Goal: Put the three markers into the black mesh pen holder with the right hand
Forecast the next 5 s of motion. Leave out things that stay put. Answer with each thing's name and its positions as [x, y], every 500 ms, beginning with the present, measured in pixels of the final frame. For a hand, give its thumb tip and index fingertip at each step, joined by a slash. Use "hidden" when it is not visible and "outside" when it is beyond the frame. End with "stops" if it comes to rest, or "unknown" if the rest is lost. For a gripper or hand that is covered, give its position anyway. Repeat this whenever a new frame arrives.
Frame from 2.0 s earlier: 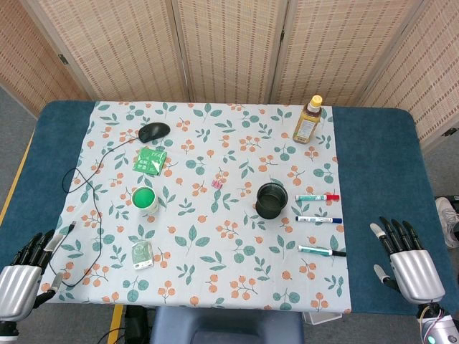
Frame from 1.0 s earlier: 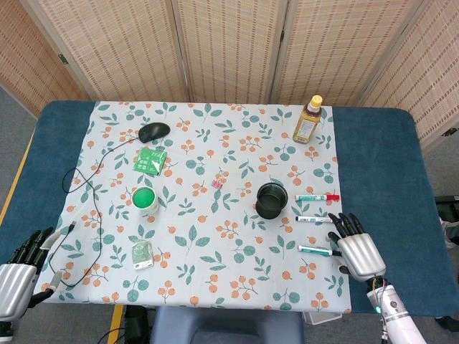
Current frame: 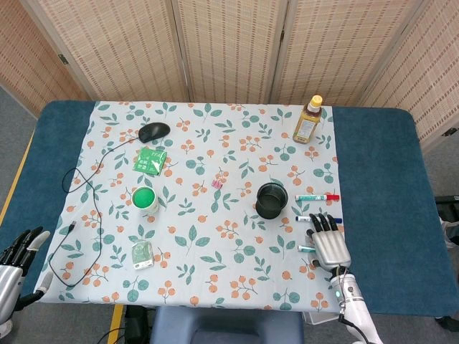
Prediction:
green marker with black cap: [322, 251] [321, 250] [325, 246] [311, 220] [276, 199] [269, 195] stops
left robot hand: [51, 272]/[49, 232] [46, 272]/[42, 231] [43, 270]/[39, 230] [49, 269]/[44, 229] [44, 269]/[40, 229] [41, 267]/[35, 227] [43, 267]/[38, 227] [46, 269]/[42, 229] [45, 269]/[41, 229] [43, 269]/[39, 229] [41, 268]/[37, 229]
right robot hand: [315, 261]/[309, 237] [311, 259]/[306, 239] [313, 254]/[309, 234] [293, 221]/[296, 207] [261, 198]/[265, 187] [262, 200]/[267, 176] [285, 216]/[288, 179] [325, 238]/[314, 209] [322, 237]/[311, 214] [316, 234]/[305, 214] [313, 233]/[304, 215]

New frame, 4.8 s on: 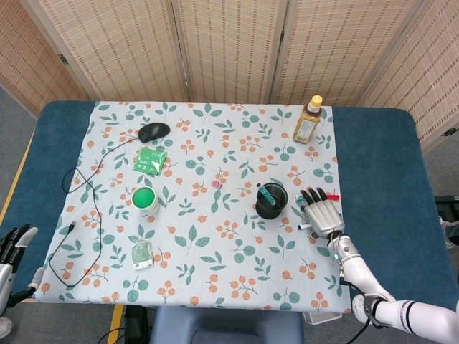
white marker with blue cap: [320, 221] [320, 221] [317, 217] [310, 209] [287, 205] [268, 204] [266, 198] stops
right robot hand: [313, 233]/[303, 214] [313, 233]/[304, 216] [308, 225]/[304, 213] [299, 215]/[301, 206] [277, 212]/[280, 203] [265, 212]/[268, 194] [301, 209]/[295, 162] [327, 215]/[317, 185] [321, 215]/[311, 192] [312, 211]/[303, 191] [310, 209]/[303, 192]

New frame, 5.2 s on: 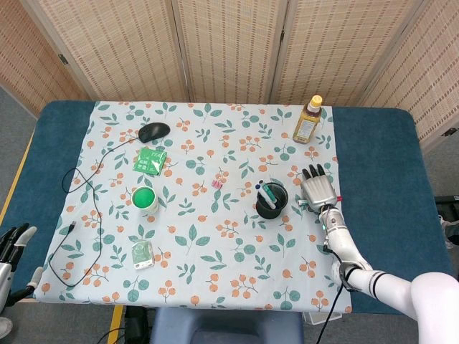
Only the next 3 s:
green marker with red cap: [320, 201] [321, 196] [306, 191] [277, 193] [267, 194] [268, 200] [268, 204]
right robot hand: [309, 209]/[303, 192] [310, 204]/[306, 187] [291, 196]/[295, 185] [265, 196]/[269, 185] [255, 197]/[259, 186] [268, 204]/[273, 178] [285, 209]/[292, 161]

